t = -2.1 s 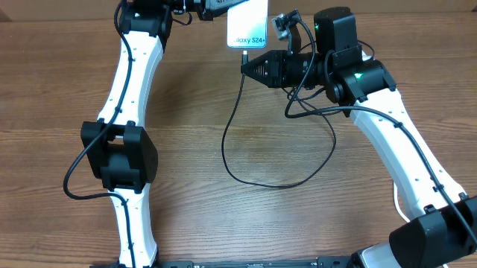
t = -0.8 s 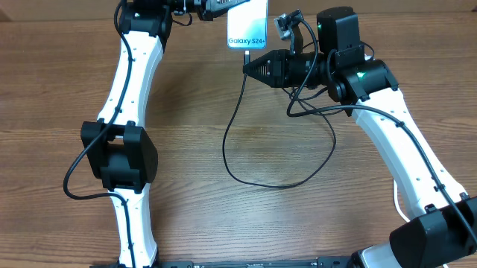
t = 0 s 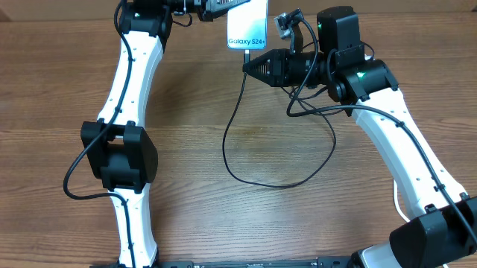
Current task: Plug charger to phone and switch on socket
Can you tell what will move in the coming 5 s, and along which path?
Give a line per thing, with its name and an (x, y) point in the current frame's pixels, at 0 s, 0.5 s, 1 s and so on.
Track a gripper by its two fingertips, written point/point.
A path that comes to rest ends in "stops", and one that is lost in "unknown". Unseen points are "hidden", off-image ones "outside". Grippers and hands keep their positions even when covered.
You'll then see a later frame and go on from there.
robot's right gripper: (247, 69)/(247, 69) (247, 69)/(247, 69) (247, 69)/(247, 69) (247, 69)/(247, 69) (247, 69)/(247, 69) (248, 69)/(249, 69) (252, 63)/(252, 63) (253, 61)/(253, 61) (252, 56)/(260, 58) (247, 61)/(252, 63) (247, 62)/(250, 63)

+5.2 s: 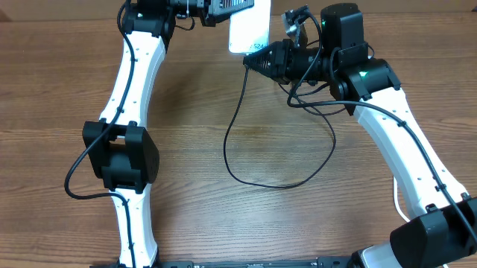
Galaxy smartphone: (250, 19) (250, 19) (250, 19) (249, 19) (251, 21) (240, 27) (226, 61) (239, 86) (235, 94) (233, 99) (233, 101)
black charging cable: (295, 110) (295, 110) (295, 110) (294, 110) (295, 110) (293, 112) (291, 122) (294, 128) stops
robot's left gripper: (251, 3)/(251, 3) (251, 2)/(251, 2) (251, 2)/(251, 2) (250, 2)/(250, 2) (251, 5)/(251, 5) (241, 20)/(241, 20) (226, 57)/(226, 57) (240, 81)/(240, 81) (236, 89)/(236, 89) (232, 94)/(236, 93) (225, 95)/(234, 93)
robot's right gripper: (247, 62)/(250, 64) (248, 63)/(248, 63) (247, 62)/(247, 62) (247, 61)/(247, 61) (243, 52)/(263, 62) (282, 52)/(306, 68) (305, 60)/(335, 76) (307, 63)/(337, 79) stops

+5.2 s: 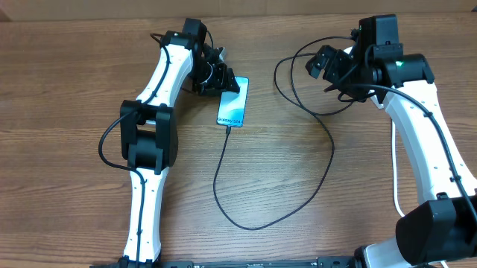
robot's left gripper: (220, 94)/(236, 91) (202, 92)/(230, 86) (163, 43)/(194, 35) stops
robot's right gripper: (310, 67)/(341, 84) (318, 69)/(350, 86) (382, 40)/(415, 63) (383, 69)/(408, 91) (382, 64)/(405, 87) (380, 72)/(402, 94) (377, 71)/(399, 94) (375, 73)/(396, 97) (374, 79)/(395, 103) (419, 65)/(445, 99) (368, 103)/(406, 128)

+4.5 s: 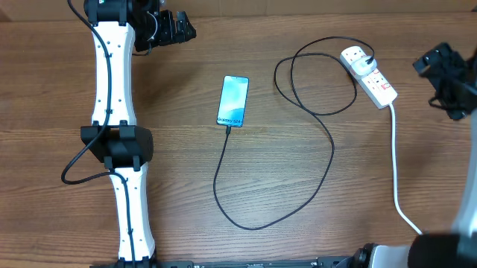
robot's right gripper: (419, 65)/(445, 99) (368, 103)/(406, 128) (360, 120)/(400, 143) (359, 121)/(399, 144) (364, 136)/(400, 151) (354, 151)/(390, 157) (352, 156)/(388, 159) (344, 149)/(381, 148) (340, 150)/(376, 148) stops

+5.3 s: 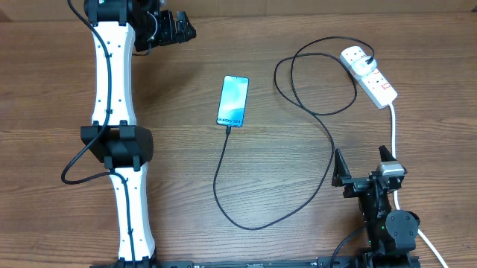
robot's left gripper: (162, 42)/(192, 34) (162, 42)/(192, 34) (162, 42)/(192, 34) (155, 46)/(187, 39) (149, 64)/(188, 62) (137, 92)/(179, 92) (120, 127)/(162, 123) (125, 139)/(165, 138) (124, 150)/(166, 151) (127, 156)/(168, 158) (127, 151)/(168, 155)

